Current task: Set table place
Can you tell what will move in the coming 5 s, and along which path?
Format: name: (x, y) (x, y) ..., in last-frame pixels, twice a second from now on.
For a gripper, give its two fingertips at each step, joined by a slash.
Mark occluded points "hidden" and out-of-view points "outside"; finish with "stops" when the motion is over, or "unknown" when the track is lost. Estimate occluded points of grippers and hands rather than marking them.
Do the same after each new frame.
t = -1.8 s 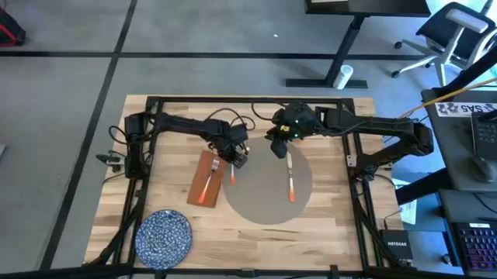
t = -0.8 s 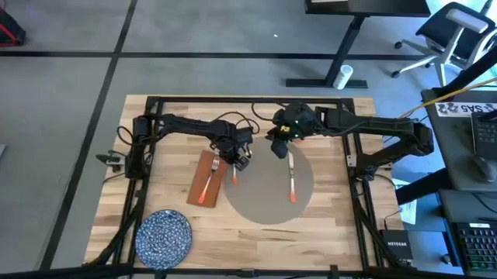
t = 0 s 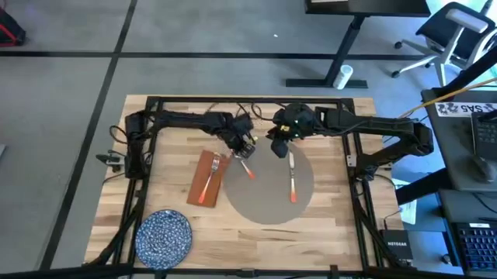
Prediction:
left gripper: (237, 156)/(256, 143) (226, 133)/(239, 120) (219, 122)/(228, 112) (217, 128)/(221, 123) (213, 132)/(214, 129) (206, 139)/(206, 137) (202, 142)/(203, 140) stops
right gripper: (266, 137)/(266, 135) (260, 139)/(261, 134) (255, 140)/(256, 133) (253, 140)/(255, 134) (249, 145)/(252, 138) (239, 155)/(244, 146) (236, 161)/(245, 152) (237, 163)/(245, 155) (238, 162)/(244, 157) (240, 160)/(244, 157) (240, 155)/(243, 153)

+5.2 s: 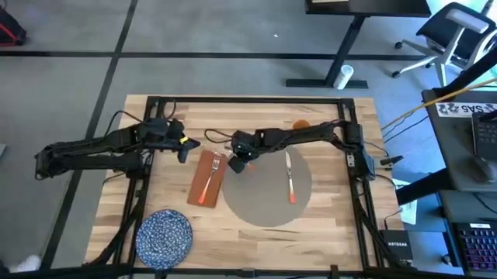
spoon with orange handle: (242, 152) (258, 149) (282, 157) (297, 172) (300, 178) stops
right gripper: (240, 153)/(243, 150) (256, 149)/(259, 148) (279, 156)/(283, 155) (295, 171)/(298, 170) (298, 178)/(302, 177) stops

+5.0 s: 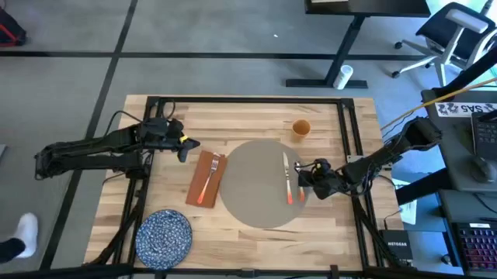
right gripper: (297, 181)/(301, 180) (297, 180)/(301, 179) (296, 179)/(300, 179) (296, 179)/(300, 178) (297, 178)/(301, 176) (297, 178)/(302, 175) (297, 176)/(303, 171) (297, 174)/(303, 168) stops

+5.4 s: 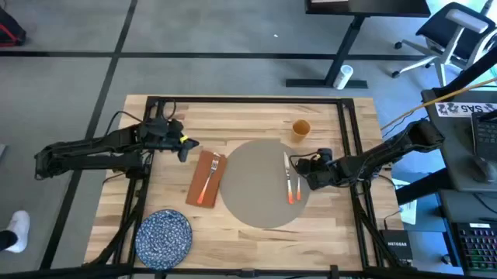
left gripper: (199, 145)/(200, 143) (199, 145)/(200, 143) (198, 145)/(199, 143) (197, 146)/(198, 143) (195, 150)/(196, 147) (201, 157)/(202, 155) (206, 165)/(208, 163) (208, 168)/(210, 166) (208, 165)/(211, 163) (210, 161)/(213, 157) (213, 161)/(216, 158)
right gripper: (296, 172)/(303, 167) (296, 172)/(302, 167) (294, 172)/(300, 166) (294, 172)/(298, 166) (290, 169)/(295, 163) (287, 160)/(291, 154) (283, 151)/(286, 144) (282, 150)/(285, 143) (281, 150)/(284, 143) (279, 150)/(280, 143) (274, 147)/(274, 142)

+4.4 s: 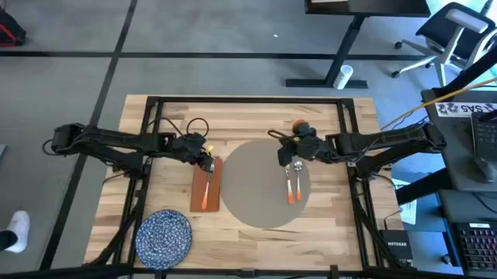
left gripper: (209, 160)/(212, 157) (212, 161)/(216, 158) (216, 162)/(219, 159) (217, 159)/(220, 156) (214, 161)/(217, 158) (209, 169)/(212, 166) (178, 196)/(187, 194) (171, 204)/(185, 203) (171, 207)/(186, 208) (174, 210)/(189, 210) (177, 213)/(191, 213)
right gripper: (280, 150)/(281, 143) (275, 148)/(275, 142) (270, 145)/(270, 142) (269, 145)/(269, 142) (269, 146)/(269, 142) (267, 152)/(267, 149) (266, 157)/(266, 154) stops

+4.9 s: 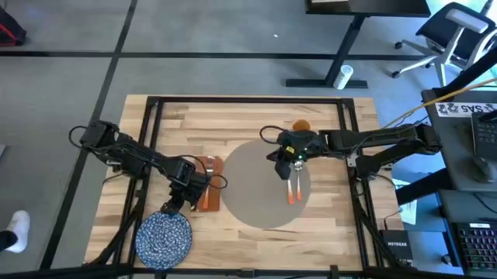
blue speckled plate: (163, 239) (163, 239) (161, 243) (158, 247) (166, 243) (200, 223) (235, 190) (250, 175) (256, 174) stops
left gripper: (176, 212)/(192, 212) (179, 216)/(189, 218) (179, 219)/(186, 221) (176, 220)/(180, 221) (179, 214)/(182, 214) (201, 194)/(205, 194) (222, 168)/(225, 166) (231, 158)/(234, 156) (238, 157)/(241, 155) stops

